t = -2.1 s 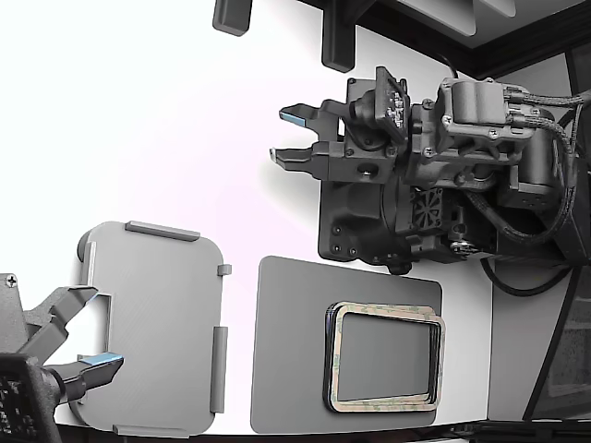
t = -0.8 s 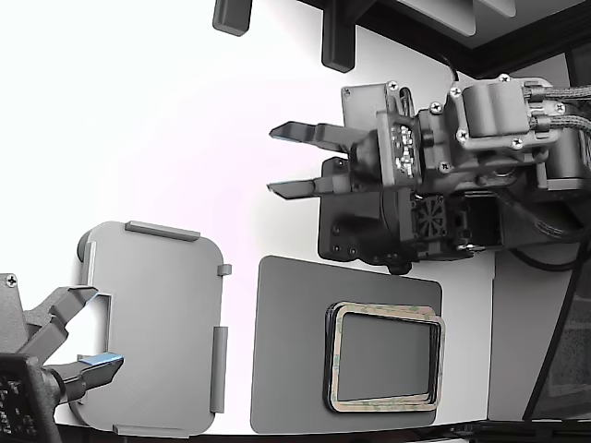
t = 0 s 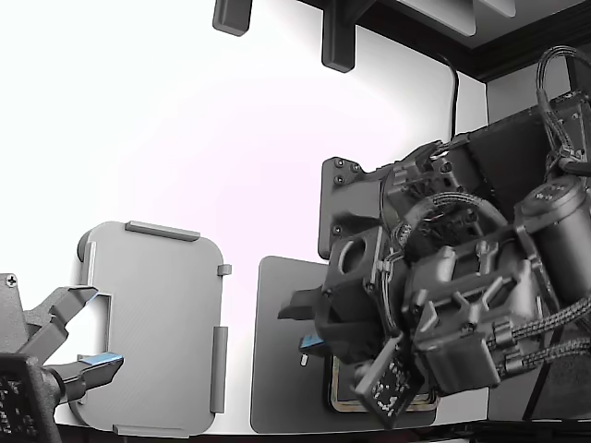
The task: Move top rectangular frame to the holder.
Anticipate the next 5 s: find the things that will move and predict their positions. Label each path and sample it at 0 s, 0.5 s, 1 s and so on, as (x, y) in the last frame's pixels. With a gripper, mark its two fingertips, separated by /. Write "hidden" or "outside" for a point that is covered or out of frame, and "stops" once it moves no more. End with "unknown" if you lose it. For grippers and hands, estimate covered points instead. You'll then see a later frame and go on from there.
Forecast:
rectangular frame with tan adhesive backing: (388, 358) (388, 358) (388, 358) (388, 358) (388, 358) (388, 358) (388, 358) (390, 358) (392, 358) (389, 362) (367, 384)
right gripper: (278, 317)/(303, 356) (319, 386)/(347, 407) (327, 393)/(355, 407) (323, 395)/(349, 405) (324, 390)/(347, 400) (325, 386)/(344, 394) (326, 381)/(342, 389) (329, 380)/(341, 386) (332, 379)/(341, 384) (331, 378)/(338, 381) (317, 374)/(322, 378)

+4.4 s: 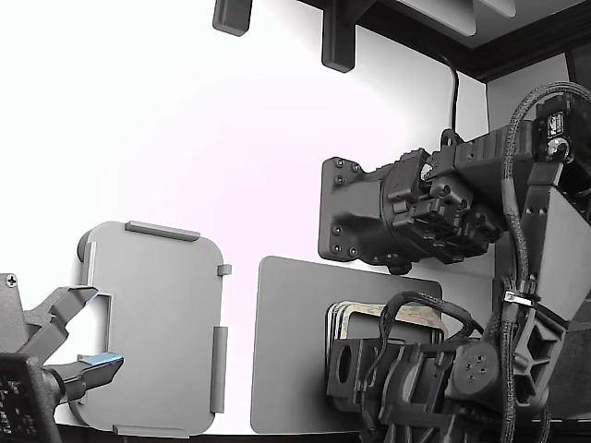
rectangular frame with tan adhesive backing: (393, 358) (371, 380) (349, 402) (327, 424) (246, 380) (186, 349) (163, 332) (159, 326) stops
right gripper: (334, 378)/(341, 382) (320, 374)/(325, 379) (306, 370)/(310, 376) (292, 366)/(295, 373) (232, 296)/(231, 302) (172, 253)/(169, 258) (152, 237)/(150, 243) (148, 230)/(145, 235) stops

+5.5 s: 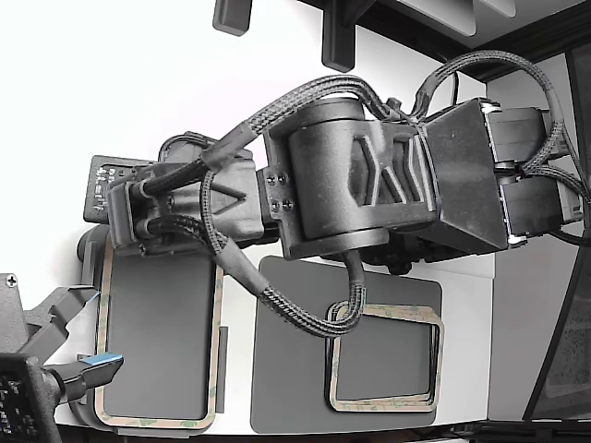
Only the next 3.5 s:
right gripper: (150, 230)/(147, 235) (148, 232)/(145, 237) (148, 232)/(145, 237) (150, 232)/(146, 244) (153, 230)/(148, 252) (189, 139)/(177, 174) (240, 84)/(227, 130) (265, 105)/(254, 146)

